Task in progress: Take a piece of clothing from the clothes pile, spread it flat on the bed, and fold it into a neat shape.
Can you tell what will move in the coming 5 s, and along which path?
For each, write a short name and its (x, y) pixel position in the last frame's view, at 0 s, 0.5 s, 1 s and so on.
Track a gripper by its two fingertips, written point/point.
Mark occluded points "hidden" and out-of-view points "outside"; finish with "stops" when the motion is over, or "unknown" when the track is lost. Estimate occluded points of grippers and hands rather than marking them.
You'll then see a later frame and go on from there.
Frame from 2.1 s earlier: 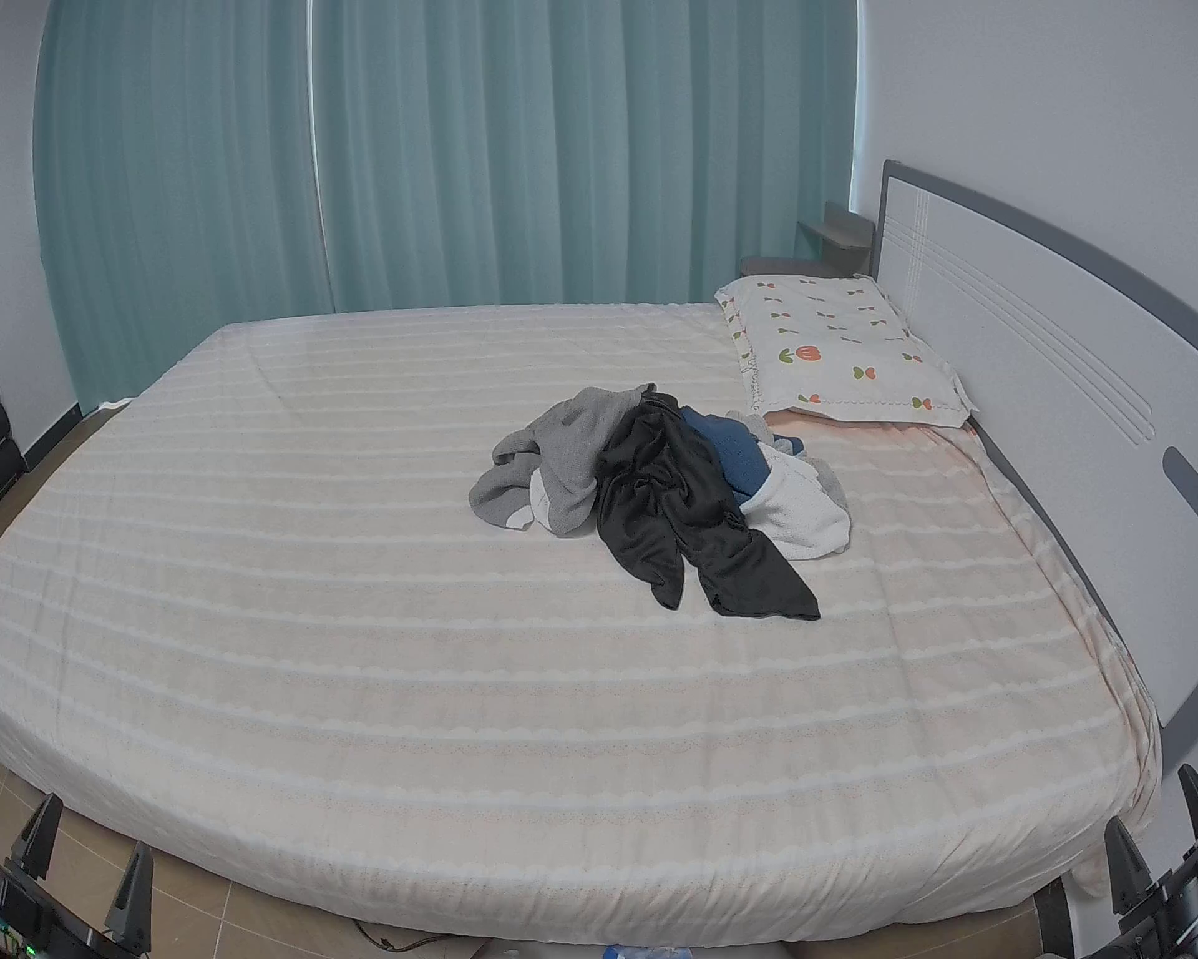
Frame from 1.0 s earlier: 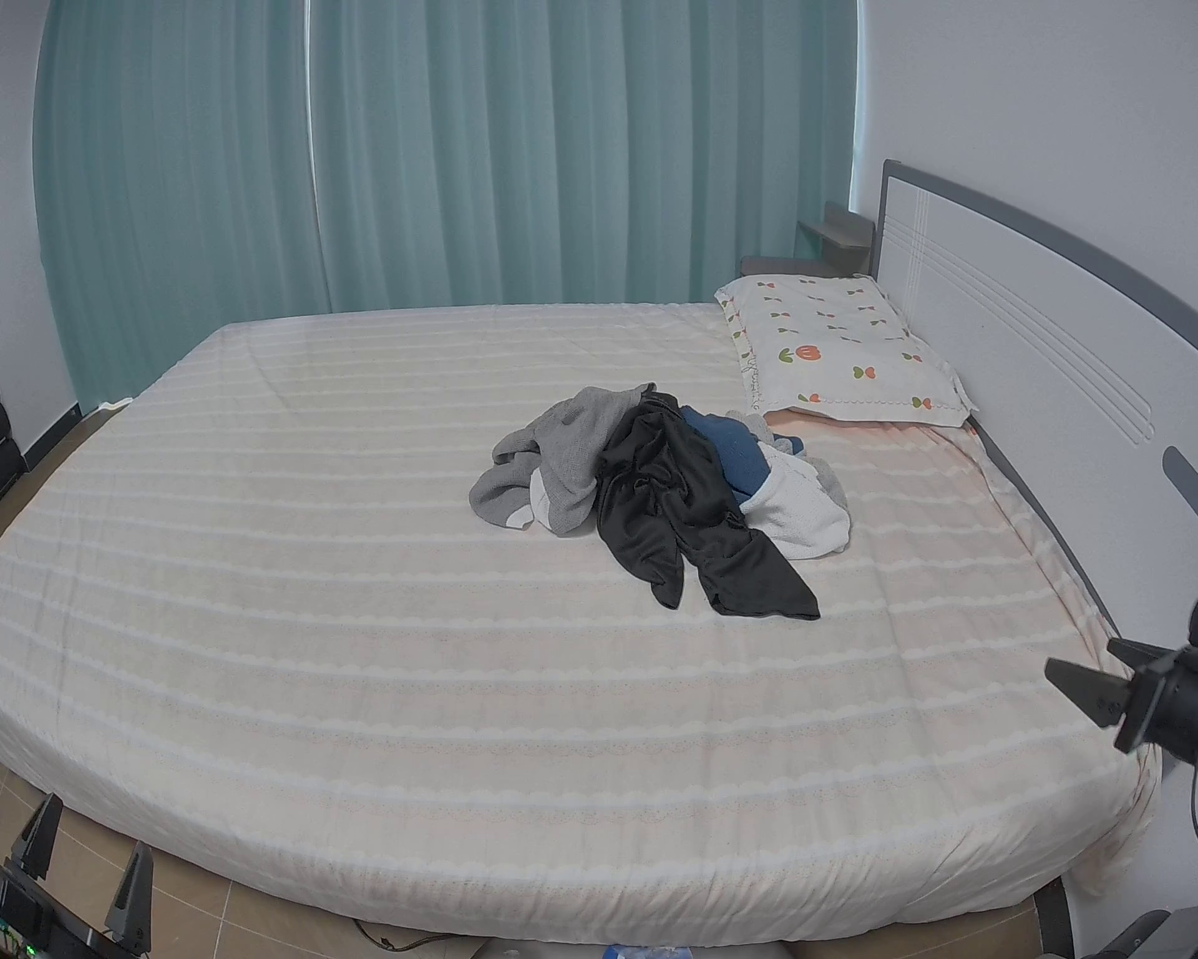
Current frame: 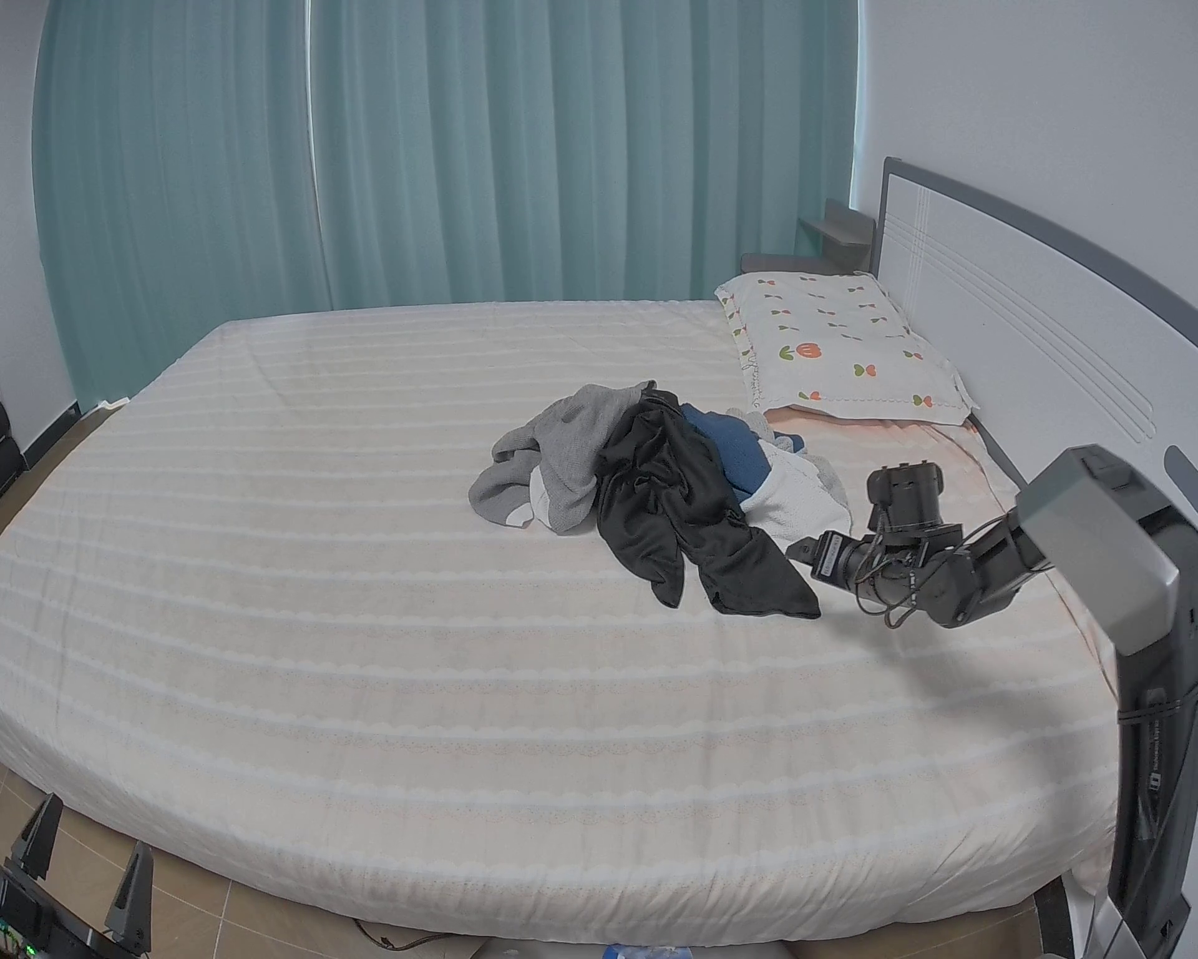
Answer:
black T-shirt: (687, 511) (687, 511) (687, 512) (689, 514) (689, 515) (747, 503) (767, 494) (758, 496) (750, 482) (747, 459) (741, 468)
robot's left gripper: (60, 799)/(144, 846) (60, 799)/(144, 846) (60, 799)/(144, 846) (60, 799)/(144, 846) (60, 799)/(144, 846) (61, 799)/(145, 846) (4, 718)/(65, 768) (144, 639)/(223, 675) (374, 608)/(477, 612) (608, 607)/(716, 594) (619, 609)/(716, 574)
robot's right gripper: (788, 548)/(852, 575) (758, 566)/(819, 594) (776, 585)/(781, 587) (783, 590)/(788, 592) (810, 527)/(814, 531) (861, 334)/(863, 341) (865, 302)/(867, 309) (831, 293)/(834, 300) (809, 251)/(813, 258) (809, 206)/(814, 214) (796, 208)/(800, 217)

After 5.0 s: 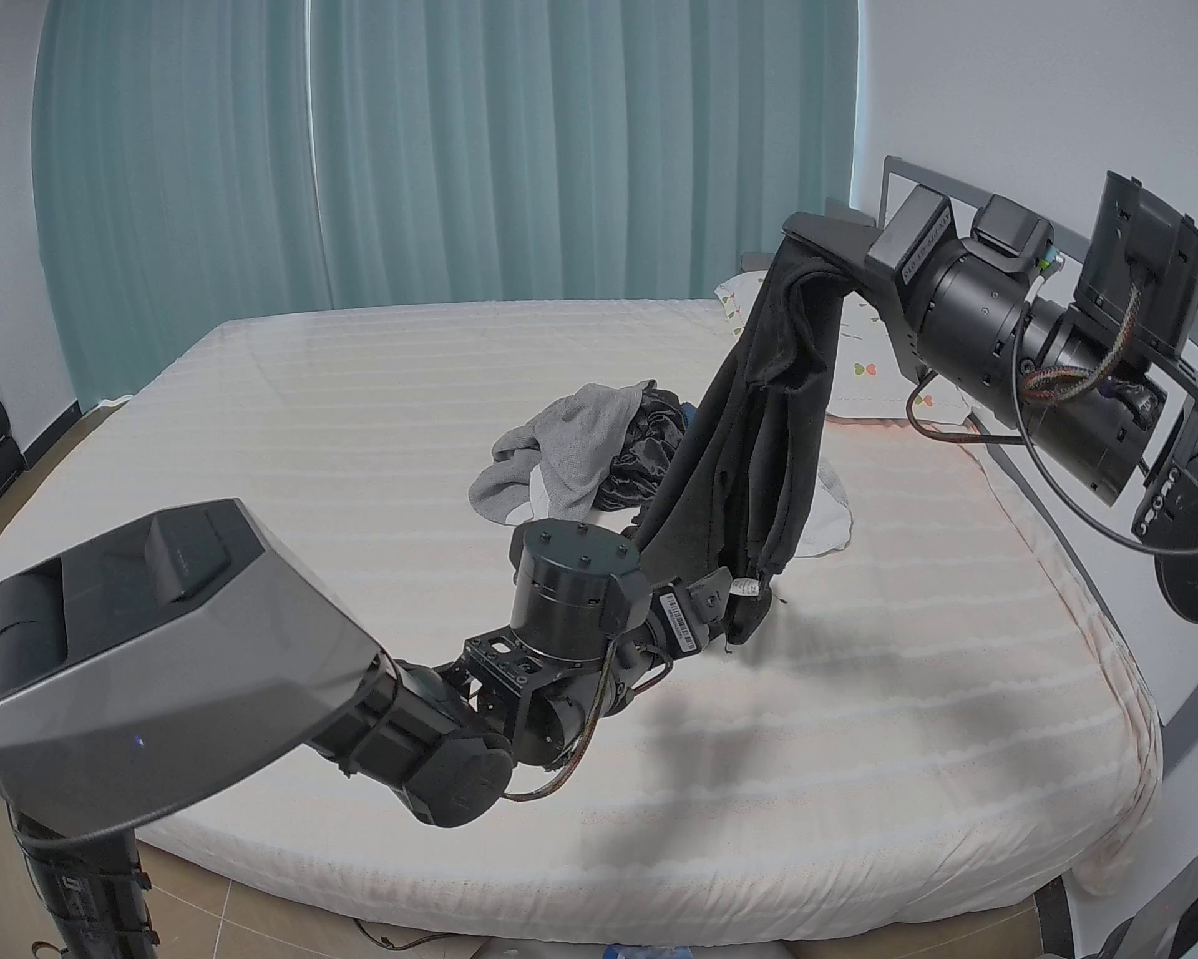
black T-shirt: (741, 468) (715, 472) (718, 480) (721, 487) (724, 488) (728, 495) (734, 511) (705, 528) (665, 536) (636, 594) (613, 641)
robot's left gripper: (619, 609)/(716, 574) (614, 607)/(707, 566) (595, 602)/(678, 557) (547, 606)/(620, 563) (491, 602)/(567, 569) (455, 573)/(534, 544) (511, 606)/(529, 600) (484, 578)/(491, 576) (410, 426)/(416, 421) (396, 466)/(402, 460) (418, 574)/(423, 568)
robot's right gripper: (796, 208)/(800, 217) (746, 170)/(751, 181) (797, 81)/(800, 93) (839, 161)/(842, 171) (860, 175)/(863, 183) (877, 168)/(879, 176) (873, 182)/(876, 190) (861, 239)/(864, 247) (874, 209)/(877, 216) (859, 347)/(862, 353) (815, 469)/(818, 475)

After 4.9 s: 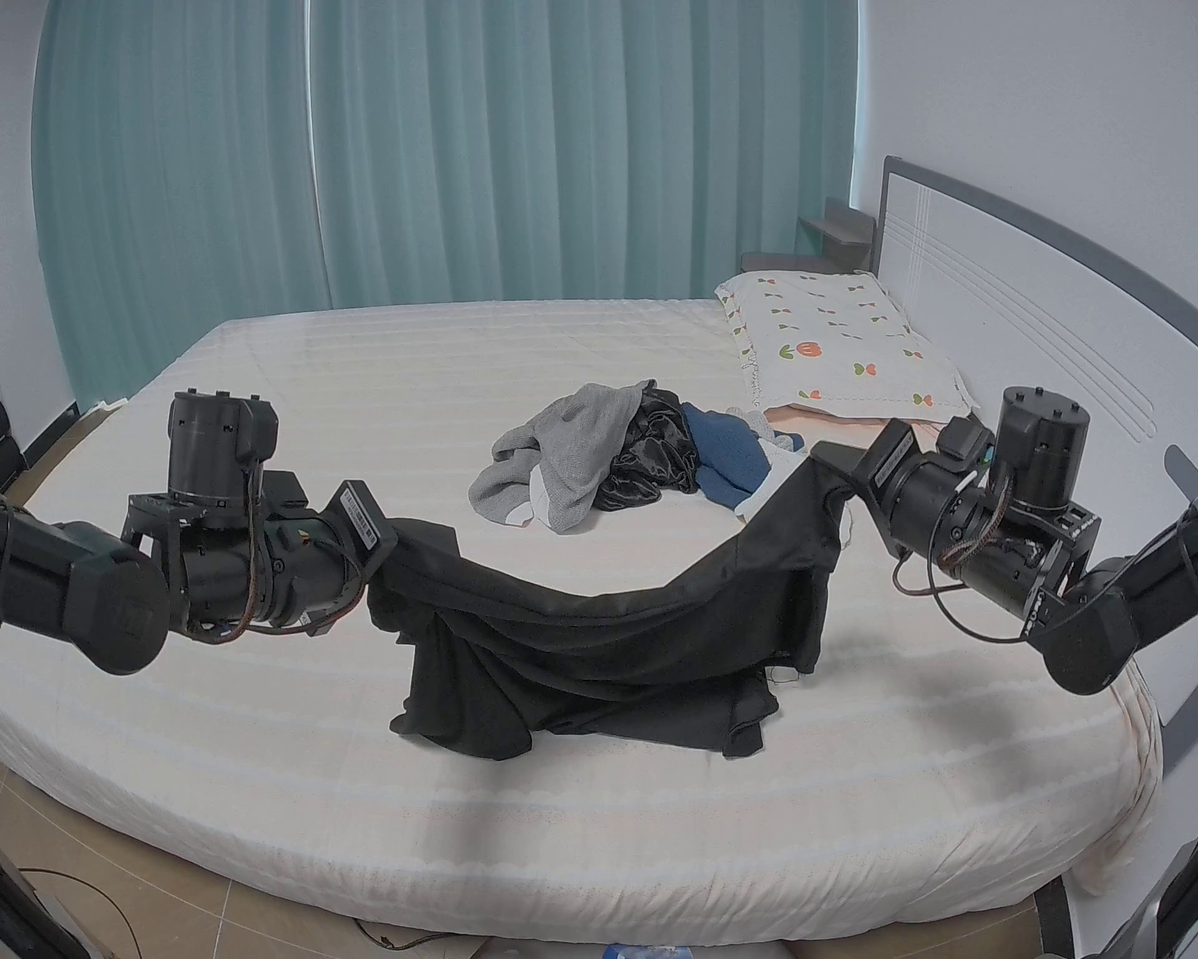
black T-shirt: (614, 641) (608, 641) (599, 637) (612, 638) (629, 633) (642, 632) (645, 634) (647, 636) (648, 640) (648, 650) (642, 635)
robot's left gripper: (416, 561)/(421, 555) (423, 581)/(428, 574) (417, 590)/(421, 583) (401, 573)/(405, 566) (388, 560)/(392, 552) (379, 549)/(383, 542) (379, 549)/(383, 542) (379, 550)/(383, 543) (381, 550)/(385, 543) (388, 551)/(392, 544) (394, 576)/(399, 569)
robot's right gripper: (818, 453)/(822, 459) (811, 491)/(814, 497) (800, 503)/(804, 508) (801, 497)/(805, 502) (807, 470)/(810, 475) (810, 466)/(813, 472) (810, 466)/(813, 472) (808, 469)/(811, 475) (820, 461)/(823, 467) (857, 493)/(860, 499) (887, 485)/(890, 491)

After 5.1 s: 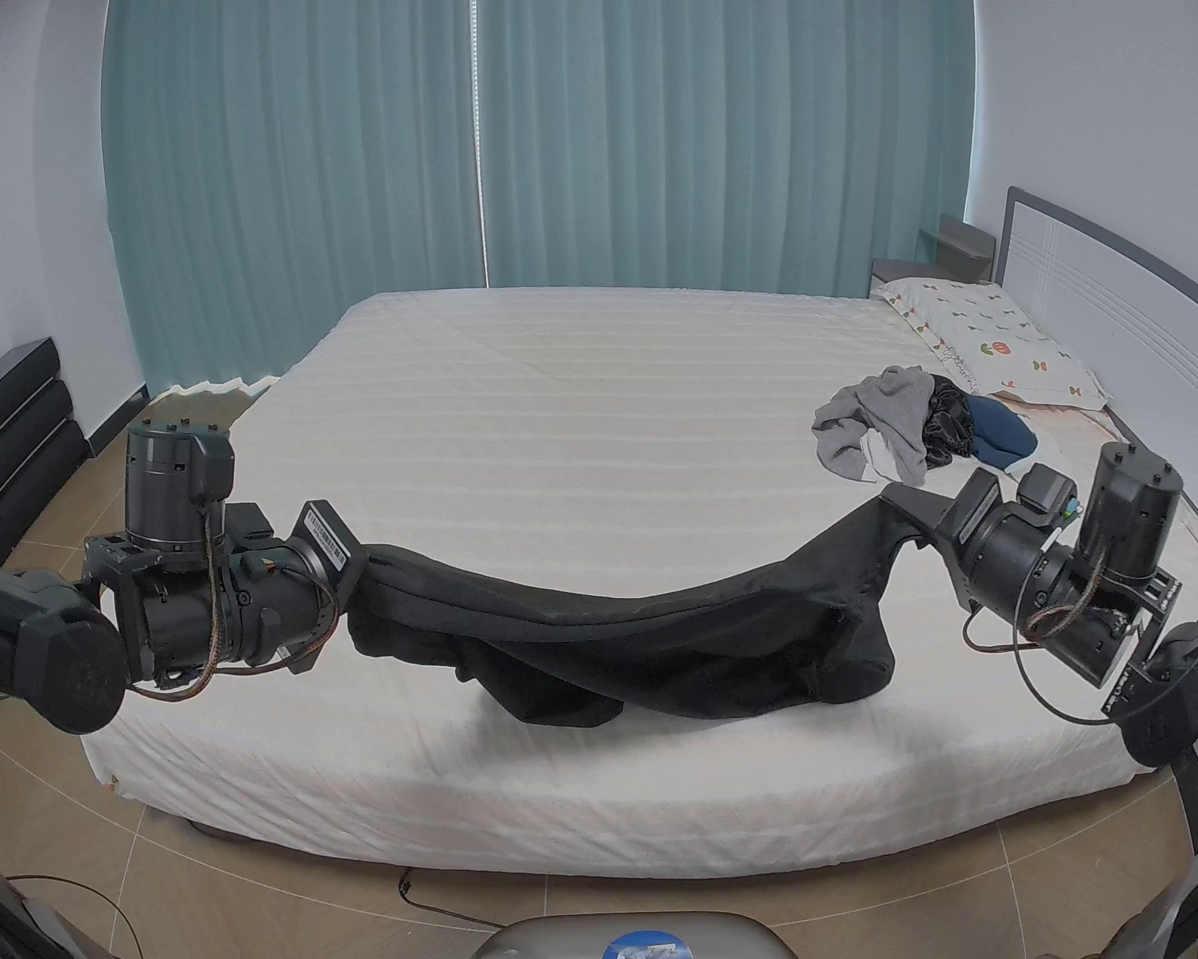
black T-shirt: (640, 631) (643, 573) (645, 516) (660, 524) (664, 589) (653, 650) (646, 672) (642, 687) stops
robot's left gripper: (390, 574)/(394, 566) (343, 489)/(347, 480) (366, 382)/(371, 373) (427, 411)/(431, 404) (455, 483)/(459, 476) (479, 523)/(483, 517) (457, 596)/(501, 529) (406, 586)/(439, 514) (393, 605)/(432, 536) (385, 649)/(425, 578) (384, 669)/(418, 594)
robot's right gripper: (902, 474)/(905, 481) (1022, 303)/(1022, 312) (988, 115)/(990, 123) (901, 201)/(904, 207) (839, 297)/(842, 303) (816, 383)/(819, 387) (781, 442)/(828, 489) (825, 458)/(868, 507) (815, 482)/(856, 532) (766, 530)/(814, 581) (747, 551)/(798, 600)

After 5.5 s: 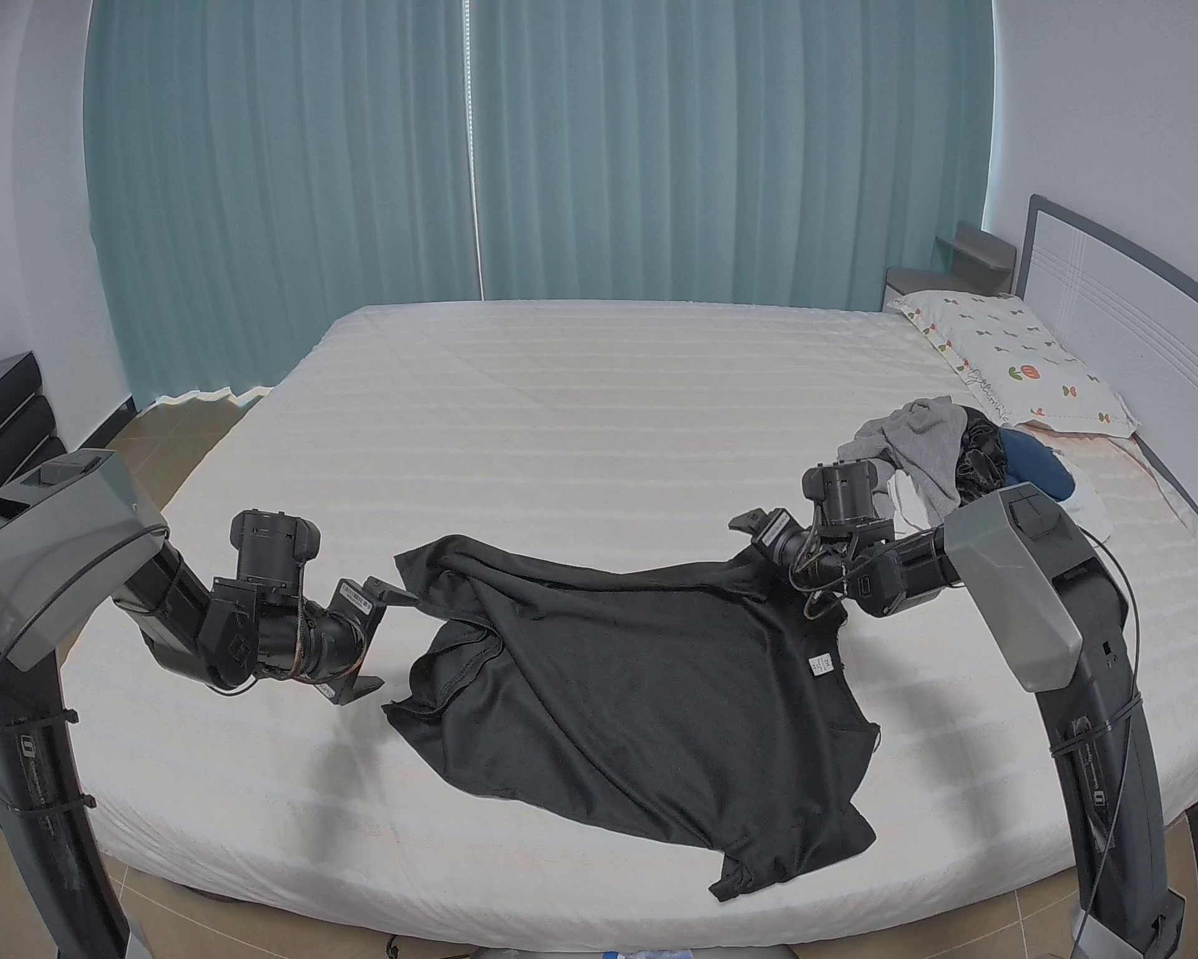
black T-shirt: (642, 689) (643, 686) (645, 683) (646, 682) (647, 680) (650, 677) (652, 674) (652, 656) (650, 627) (633, 625) (613, 630)
robot's left gripper: (382, 681)/(416, 605) (382, 682)/(415, 606) (382, 684)/(415, 608) (382, 685)/(415, 609) (381, 685)/(415, 609) (381, 685)/(415, 609) (381, 692)/(415, 616) (379, 702)/(415, 626) (386, 700)/(422, 622) (393, 682)/(429, 605) (349, 666)/(396, 604)
robot's right gripper: (738, 503)/(782, 555) (785, 441)/(820, 491) (800, 508)/(846, 545) (805, 551)/(826, 562) (838, 504)/(841, 506) (831, 486)/(862, 505) (834, 518)/(882, 554) (865, 559)/(905, 610) (829, 630)/(870, 684) (816, 635)/(858, 688) (796, 636)/(841, 688)

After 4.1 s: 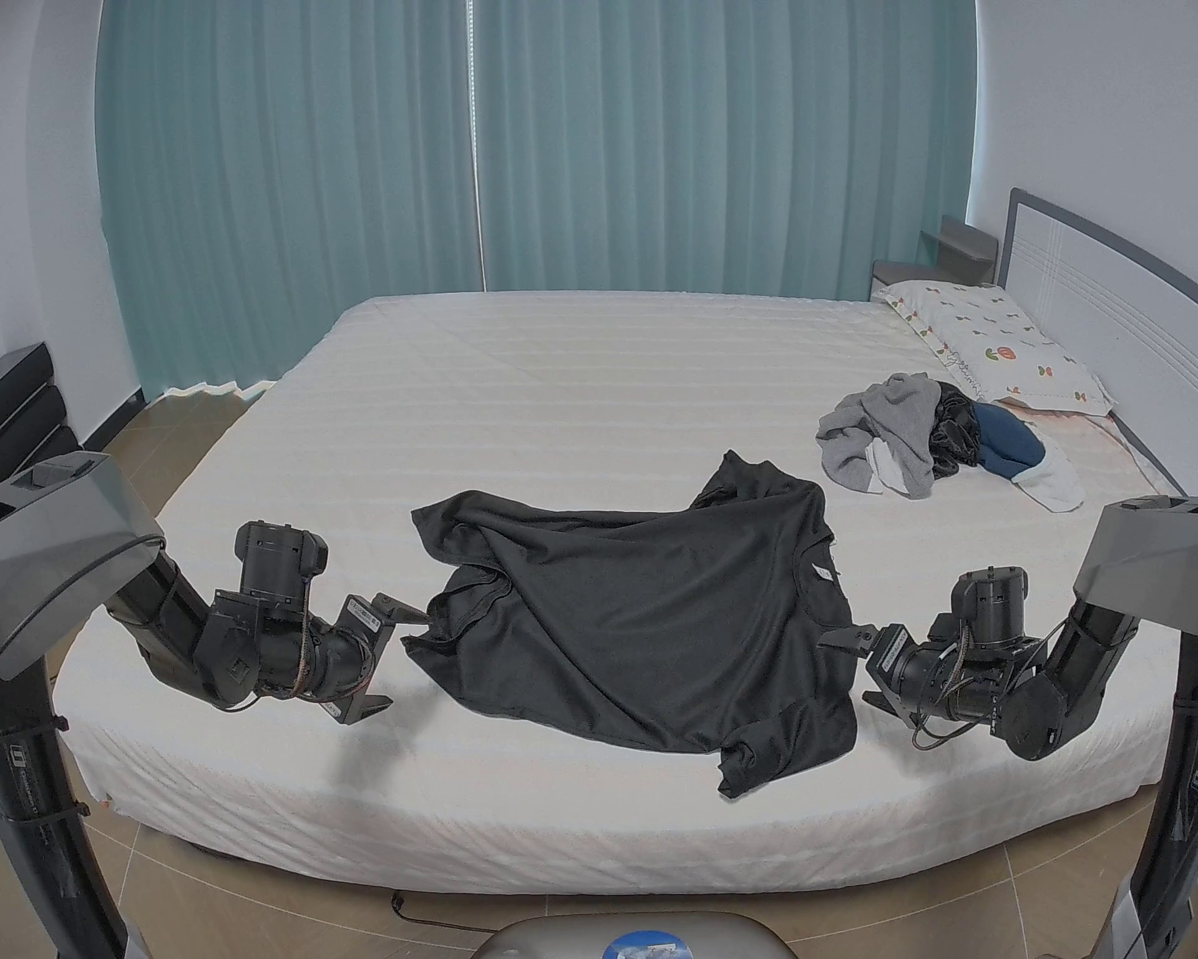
black T-shirt: (650, 622) (629, 626) (609, 631) (597, 633) (593, 635) (587, 636) (587, 639) (591, 644) (598, 656) (600, 668) (596, 672)
robot's left gripper: (390, 698)/(426, 621) (383, 674)/(420, 598) (346, 666)/(393, 604) (362, 648)/(373, 634) (337, 677)/(340, 674) (309, 705)/(312, 703) (303, 715)/(307, 713) (290, 740)/(294, 738) (282, 778)/(286, 777) (275, 784)/(308, 776) (266, 758)/(342, 725)
robot's right gripper: (822, 633)/(864, 686) (813, 635)/(856, 688) (796, 635)/(840, 688) (799, 656)/(845, 707) (789, 683)/(838, 731) (750, 714)/(805, 752) (793, 738)/(796, 740) (857, 710)/(861, 711) (896, 740)/(900, 741) (861, 744)/(903, 753) (849, 682)/(907, 714)

